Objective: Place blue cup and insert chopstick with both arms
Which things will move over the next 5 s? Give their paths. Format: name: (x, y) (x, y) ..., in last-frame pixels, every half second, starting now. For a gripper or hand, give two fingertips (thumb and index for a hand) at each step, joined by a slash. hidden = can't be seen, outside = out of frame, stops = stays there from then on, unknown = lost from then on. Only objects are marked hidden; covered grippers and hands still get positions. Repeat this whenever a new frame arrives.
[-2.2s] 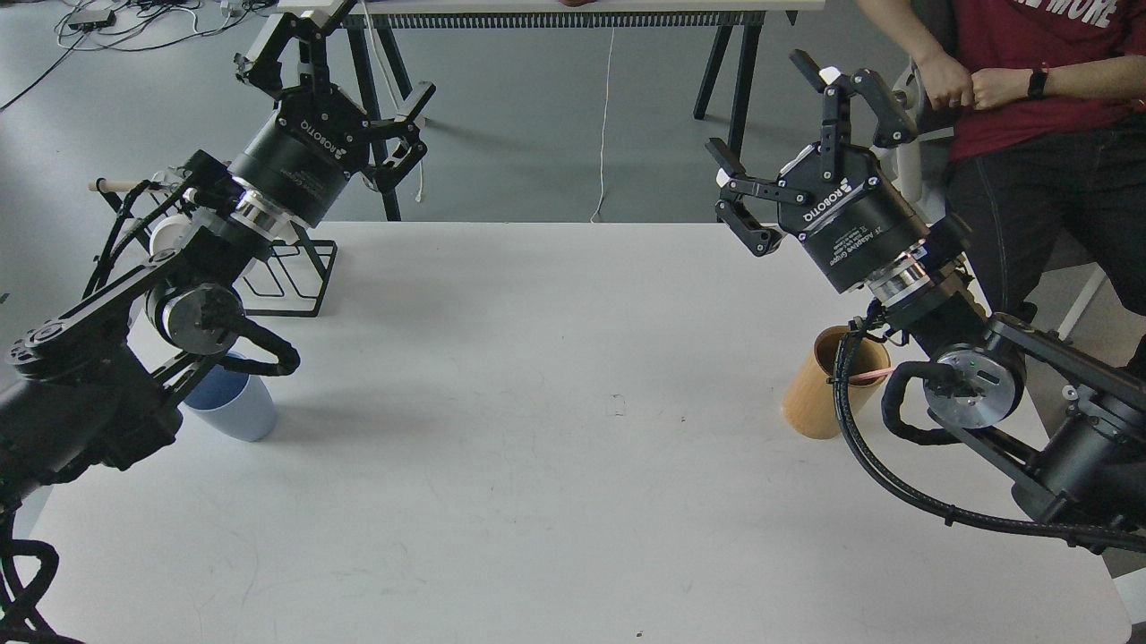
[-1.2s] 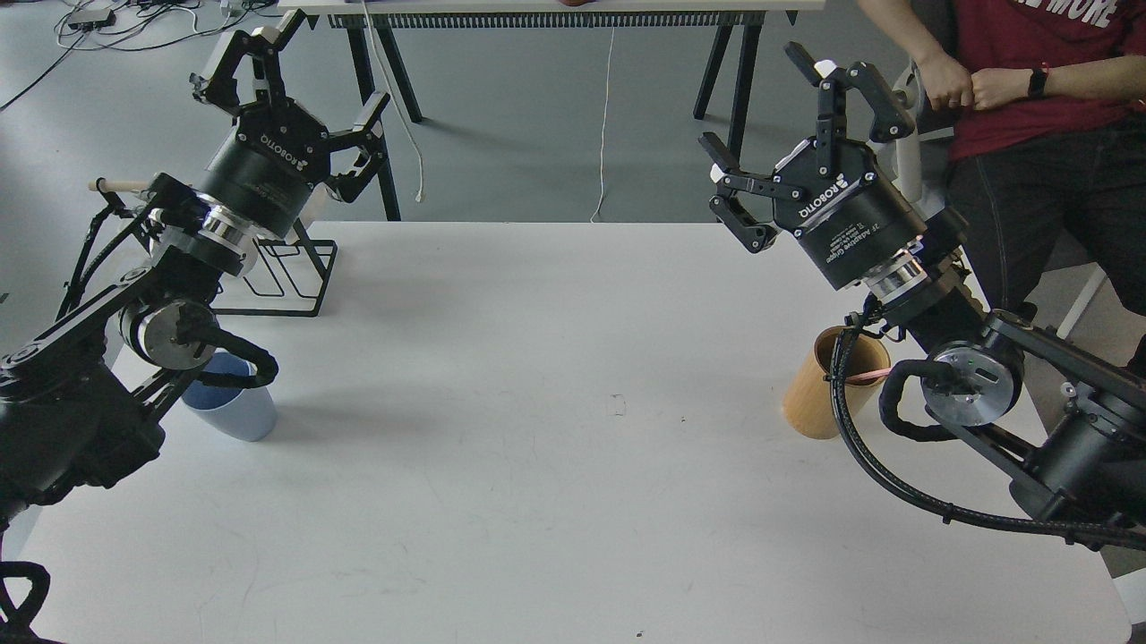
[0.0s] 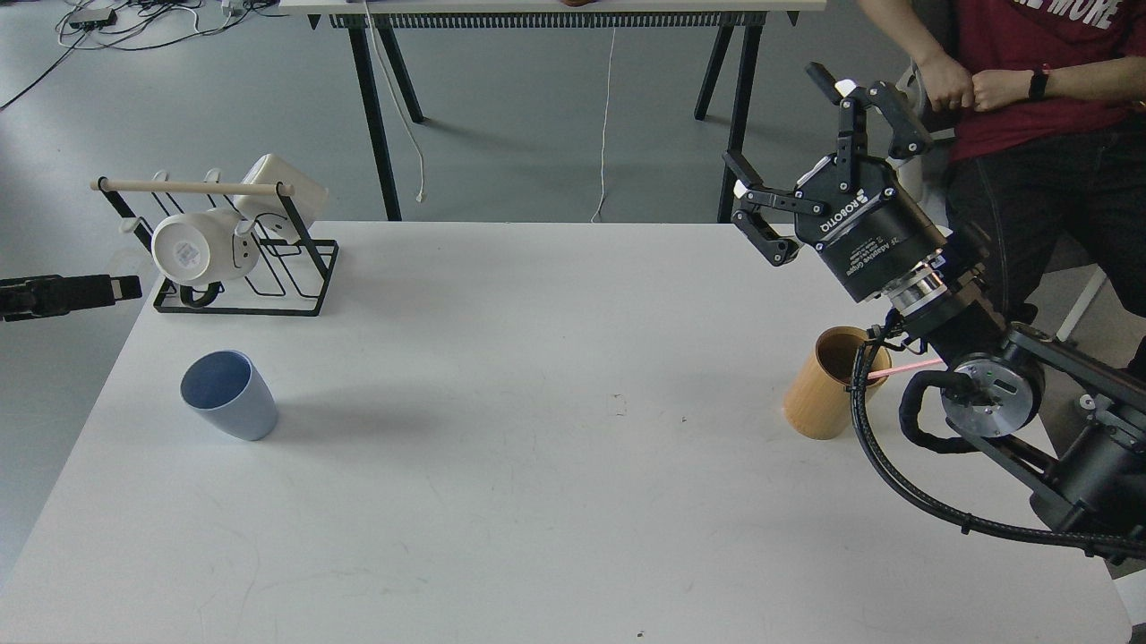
blue cup: (229, 395) (229, 395) (229, 395) (229, 395) (229, 394) (310, 357) (456, 297) (537, 332) (584, 362) (606, 377) (596, 394)
robot's left gripper: (132, 294)/(65, 300) (202, 365)/(140, 365) (214, 377)/(154, 379) (210, 378)/(169, 378) (195, 373)/(191, 373) (212, 355)/(209, 355) (408, 261)/(406, 261) (541, 314)/(539, 313) (569, 328)/(567, 327) (591, 346)/(588, 344) (581, 362)/(577, 359)
robot's right gripper: (807, 69)/(730, 148) (813, 81)/(738, 159) (815, 85)/(740, 162) (815, 85)/(740, 162) (816, 88)/(741, 164) (818, 87)/(742, 163) (889, 53)/(806, 127) (908, 39)/(821, 112) stops

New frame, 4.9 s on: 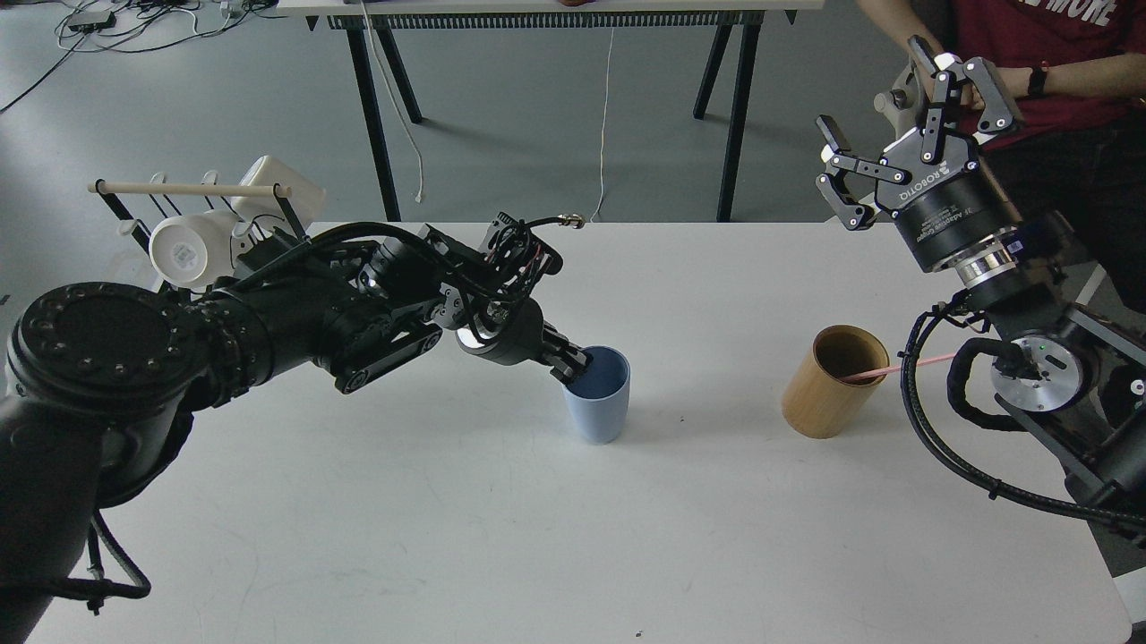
robot's left gripper: (581, 362)/(577, 359) (585, 364)/(570, 351) (598, 313)/(546, 296) (509, 70)/(512, 137) (449, 29)/(484, 105) (446, 65)/(481, 138) (448, 73)/(482, 145) (448, 79)/(482, 150) (447, 81)/(481, 152) (446, 89)/(480, 159) (451, 91)/(484, 161)
robot's right gripper: (909, 41)/(823, 113) (909, 42)/(823, 114) (913, 35)/(826, 108) outside (1057, 144)/(1099, 160) (965, 295)/(1006, 306) (918, 342)/(948, 350) (911, 351)/(931, 356) (916, 353)/(929, 356) (915, 349)/(925, 351) (907, 348)/(914, 349)

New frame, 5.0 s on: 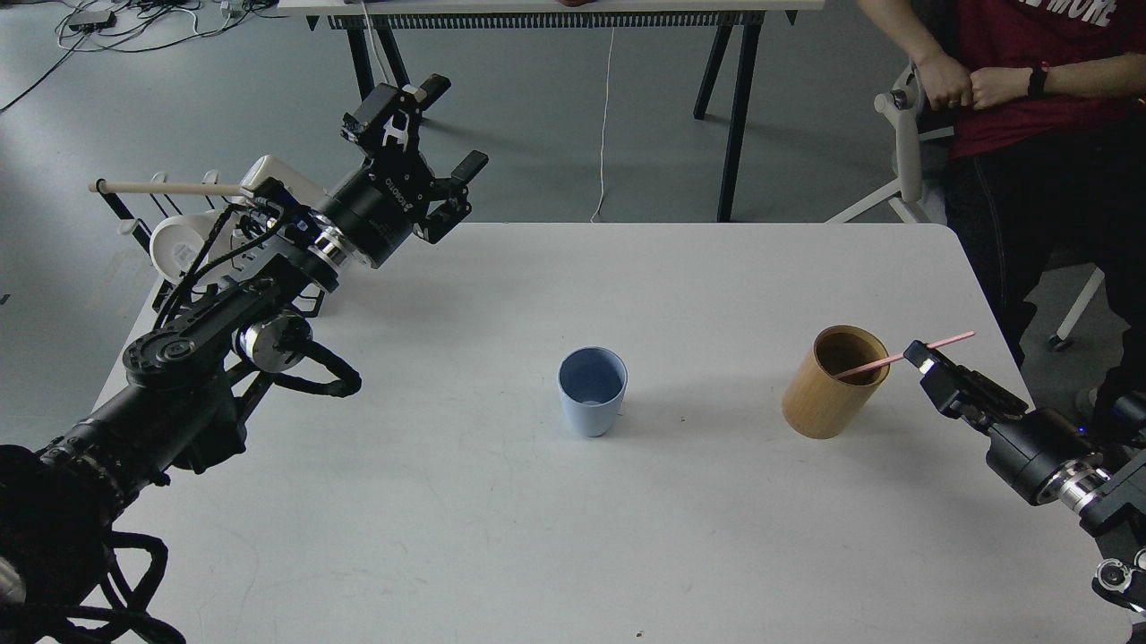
pink chopstick: (888, 360) (884, 355) (881, 351) (864, 289) (845, 212) (751, 192) (654, 254) (624, 292) (614, 330) (633, 371) (634, 372)
hand on the left: (969, 82)/(967, 102) (969, 82)/(967, 102) (969, 82)/(967, 102) (988, 77)/(985, 97) (1013, 71)/(1007, 91) (1041, 63)/(1034, 84) (1002, 109)/(999, 130) (1004, 123)/(1002, 145) stops
hand on the right: (974, 75)/(974, 98) (974, 75)/(974, 98) (974, 75)/(974, 98) (972, 71)/(965, 89) (969, 66)/(953, 78) (972, 61)/(947, 68) (969, 104)/(947, 124) (977, 118)/(958, 138) stops
robot's left gripper: (451, 91)/(484, 161) (451, 95)/(484, 164) (451, 95)/(484, 164) (458, 102)/(491, 171) (444, 108)/(476, 176) (421, 124)/(452, 189) (418, 134)/(447, 198) (415, 133)/(445, 198) (414, 133)/(444, 197) (414, 132)/(444, 196) (400, 115)/(435, 181)
robot's right gripper: (909, 348)/(915, 350) (904, 344)/(907, 345) (892, 340)/(893, 340) (953, 316)/(954, 316) (1039, 157)/(1039, 157) (762, 172)/(763, 172) (653, 232)/(654, 232) (631, 267)/(632, 266) (615, 311)/(625, 299) (605, 311)/(641, 276) (669, 114)/(702, 131)

